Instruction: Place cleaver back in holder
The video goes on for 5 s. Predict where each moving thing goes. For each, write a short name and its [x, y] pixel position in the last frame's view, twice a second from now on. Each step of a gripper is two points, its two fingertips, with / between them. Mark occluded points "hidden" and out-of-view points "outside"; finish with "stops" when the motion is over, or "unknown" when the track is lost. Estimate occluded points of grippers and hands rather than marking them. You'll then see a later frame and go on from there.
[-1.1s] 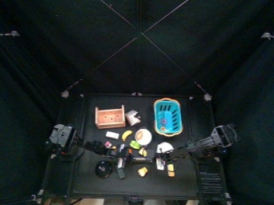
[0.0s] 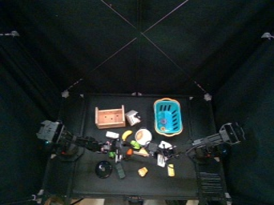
toy cleaver: [141, 154] [140, 143] [138, 130] [139, 124] [139, 123] stops
robot's left gripper: [134, 146]/[133, 156] [124, 130]/[125, 140] [117, 126]/[118, 136] [117, 128]/[117, 138] stops
robot's right gripper: [152, 157]/[153, 154] [151, 147]/[152, 144] [148, 136]/[150, 134] [144, 127]/[147, 125] [143, 125]/[145, 123] [142, 125]/[144, 123] stops

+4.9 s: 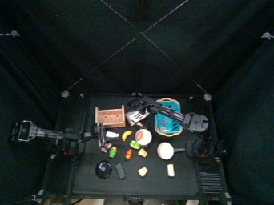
toy cleaver: [138, 122] [138, 121] [137, 121] [136, 120] [136, 119] [136, 118] stops
robot's right gripper: [142, 123]/[144, 121] [142, 122]/[144, 120] [141, 121]/[143, 120] [139, 120]/[142, 118] [138, 118]/[142, 115] [134, 117]/[139, 114] [134, 118]/[141, 112] [148, 119]/[155, 113] [150, 129]/[157, 122] [151, 141]/[157, 133] [154, 144]/[158, 135]

